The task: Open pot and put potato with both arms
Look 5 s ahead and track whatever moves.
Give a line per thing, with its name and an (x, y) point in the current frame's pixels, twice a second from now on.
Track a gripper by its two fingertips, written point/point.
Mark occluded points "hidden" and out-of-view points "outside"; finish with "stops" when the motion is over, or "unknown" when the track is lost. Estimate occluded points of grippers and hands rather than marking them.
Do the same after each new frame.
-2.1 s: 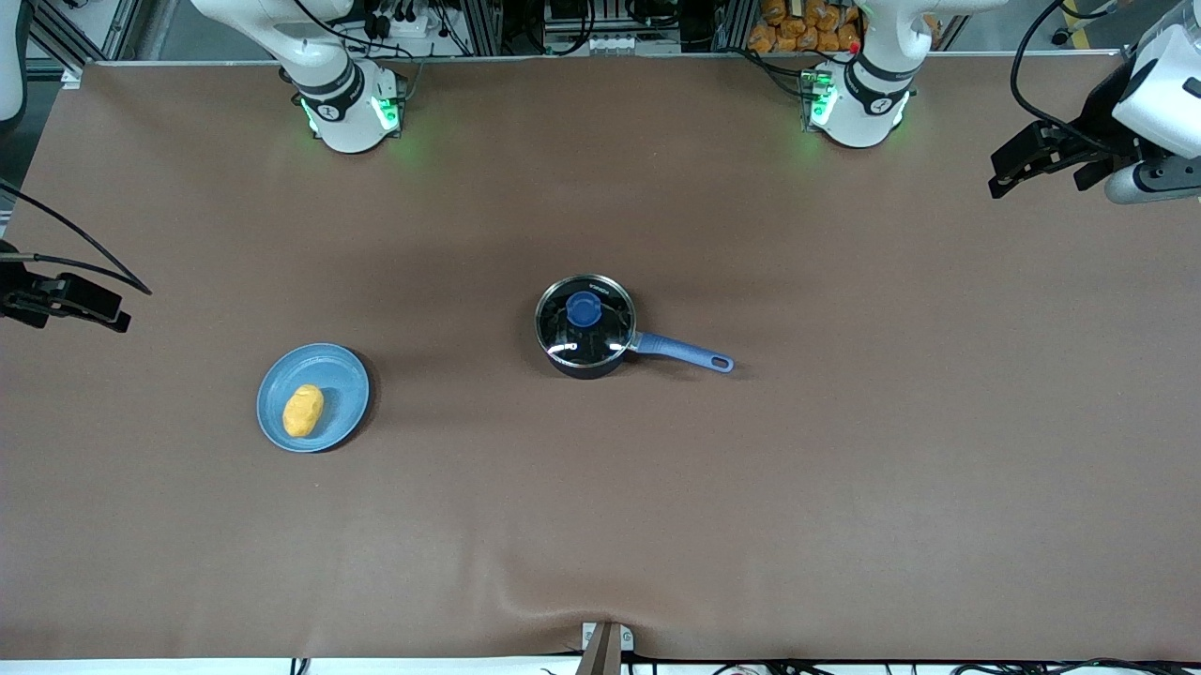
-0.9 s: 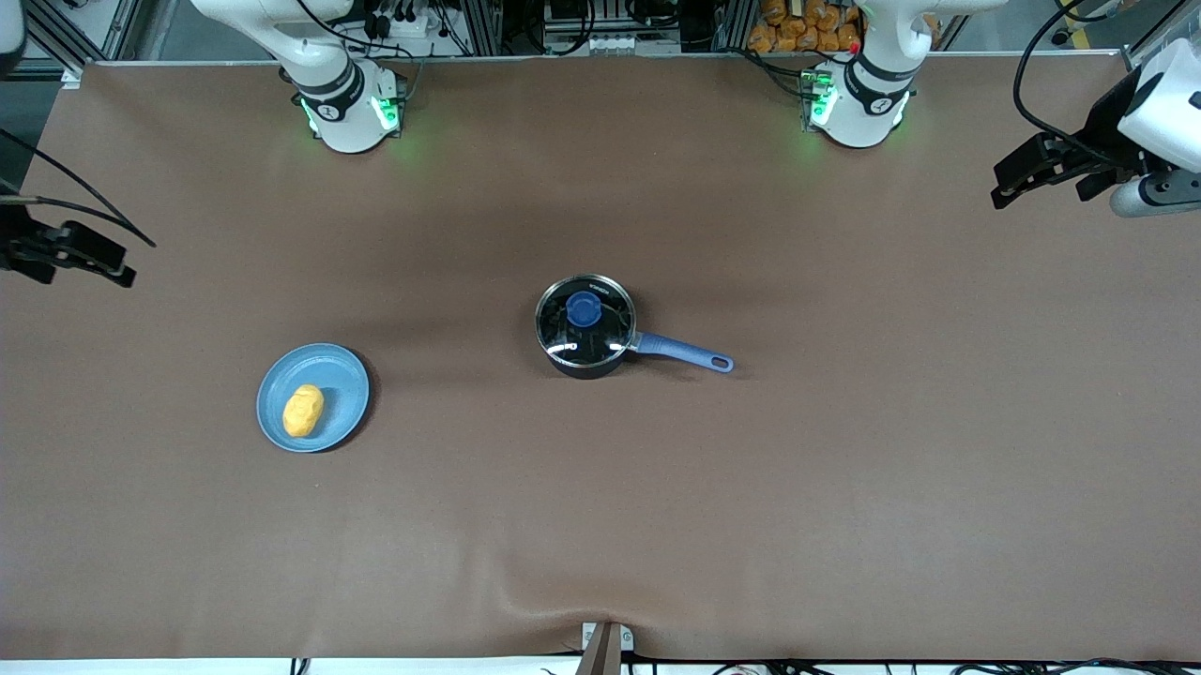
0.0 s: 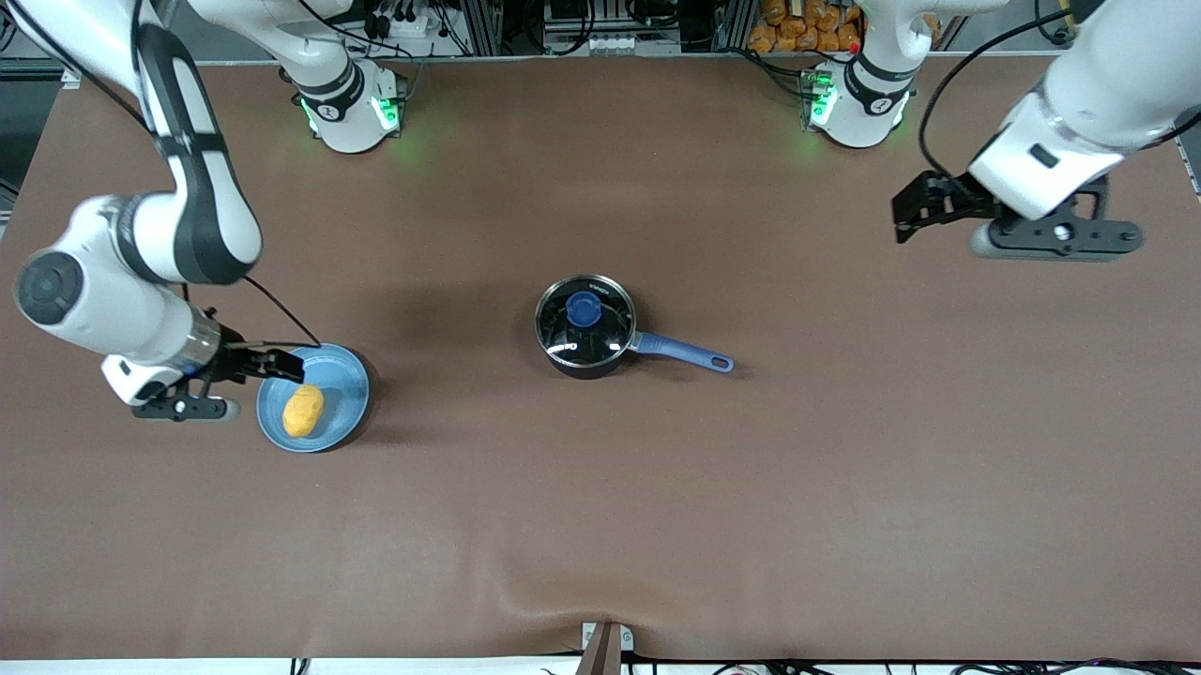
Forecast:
yellow potato: (302, 411) (302, 411) (302, 411) (298, 411) (295, 412) (282, 416) (320, 412) (358, 407) (382, 400) (413, 389) (457, 366)
glass lid with blue knob: (585, 321) (585, 321) (585, 321) (585, 321) (585, 321) (585, 321) (585, 321) (585, 321) (585, 321) (608, 324) (685, 337)
robot's left gripper: (900, 237)/(978, 240) (767, 243)/(840, 242) (647, 262)/(713, 257) (577, 264)/(639, 263) (555, 293)/(611, 291) (552, 308)/(605, 305) (555, 309)/(607, 305) (561, 309)/(608, 304) stops
robot's right gripper: (246, 378)/(299, 378) (278, 404)/(325, 408) (274, 411)/(321, 415) (281, 413)/(312, 416) (281, 415)/(309, 418) (267, 418)/(297, 420) (308, 414)/(339, 415) (340, 414)/(372, 414) (361, 408)/(394, 409) (391, 393)/(424, 394) (426, 379)/(458, 380)

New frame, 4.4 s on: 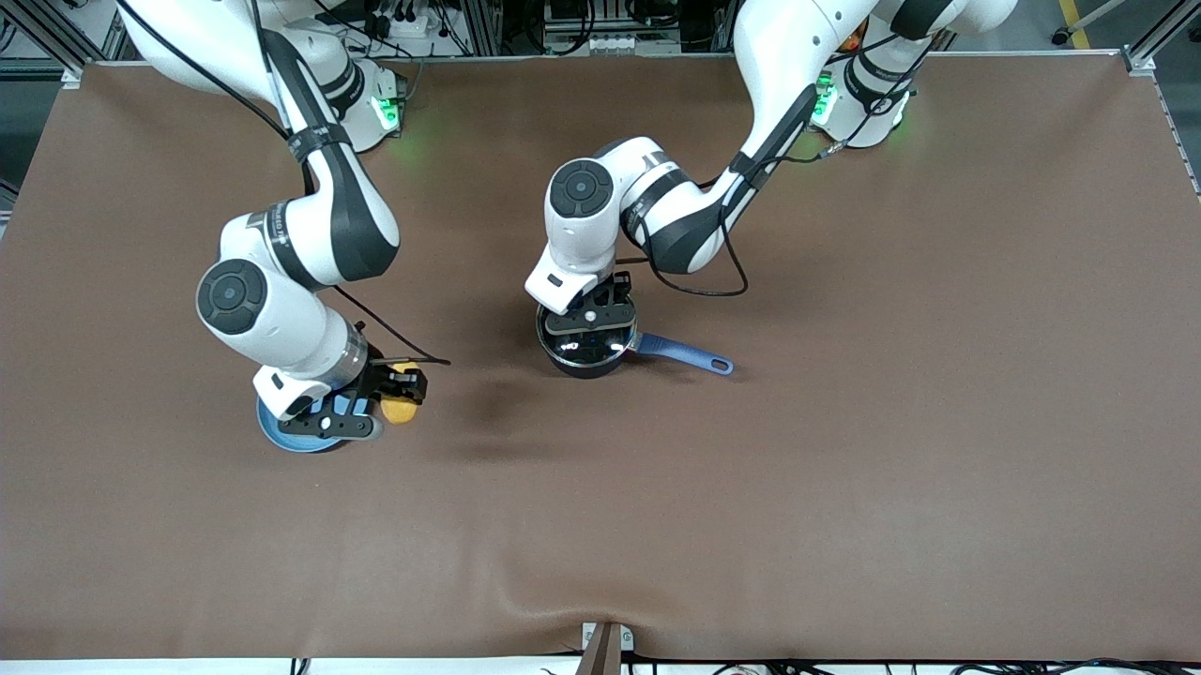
yellow potato: (400, 396) (444, 373) (488, 349) (533, 326) hidden hidden hidden hidden hidden (591, 332) (591, 332)
glass lid with blue knob: (585, 321) (662, 333) (739, 346) (816, 358) (878, 369) (899, 377) (890, 382) (883, 383) stops
robot's left gripper: (566, 309)/(599, 305) (562, 312)/(596, 308) (642, 310)/(682, 304) (797, 346)/(838, 338) (894, 359)/(932, 351) (897, 374)/(932, 369) (883, 375)/(915, 372) (879, 378)/(913, 374) (903, 395)/(957, 388) (985, 372)/(1054, 363) (1012, 296)/(1091, 287)
robot's right gripper: (384, 398)/(417, 399) (419, 383)/(451, 383) (458, 365)/(489, 364) (515, 332)/(547, 330) (558, 327)/(589, 324) (567, 329)/(597, 327) (571, 335)/(600, 333) (576, 335)/(605, 333) (563, 339)/(610, 337) (546, 327)/(597, 327) (459, 330)/(518, 334)

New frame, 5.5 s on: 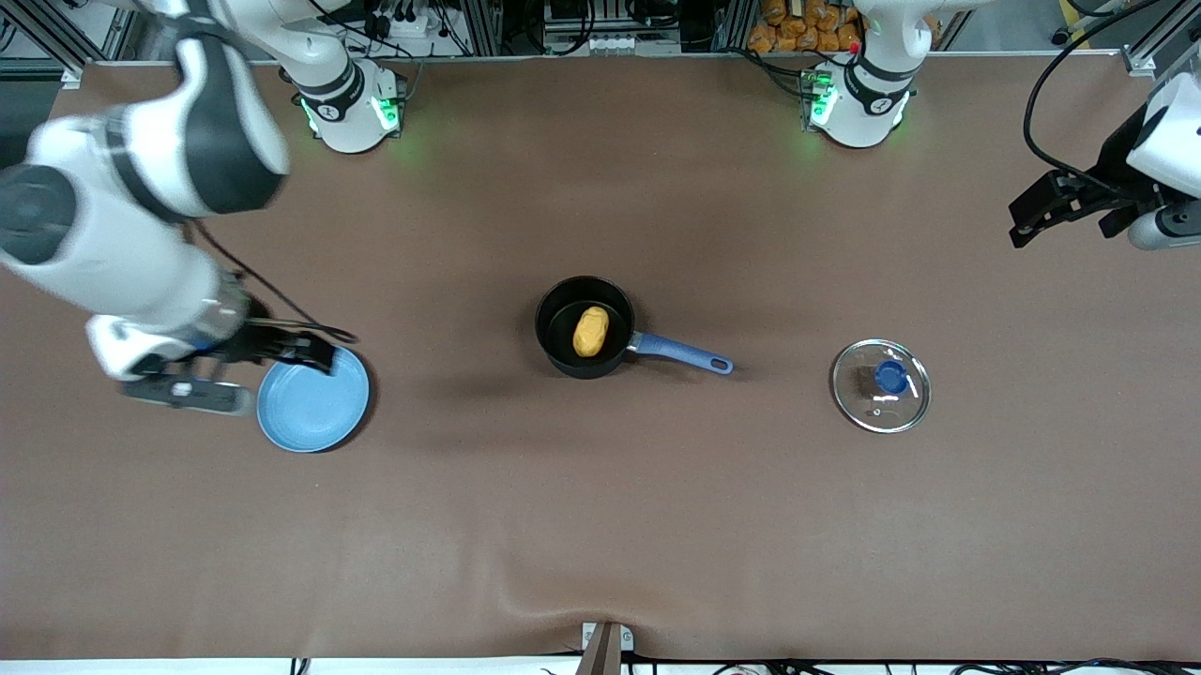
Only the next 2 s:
robot's left gripper: (1018, 242)/(1100, 232) (1025, 231)/(1107, 220) (1011, 215)/(1090, 207) (996, 211)/(1075, 205) (1000, 212)/(1078, 205)
robot's right gripper: (266, 358)/(330, 368) (133, 305)/(204, 313) (117, 247)/(187, 255) (121, 234)/(188, 242) (122, 234)/(189, 242)

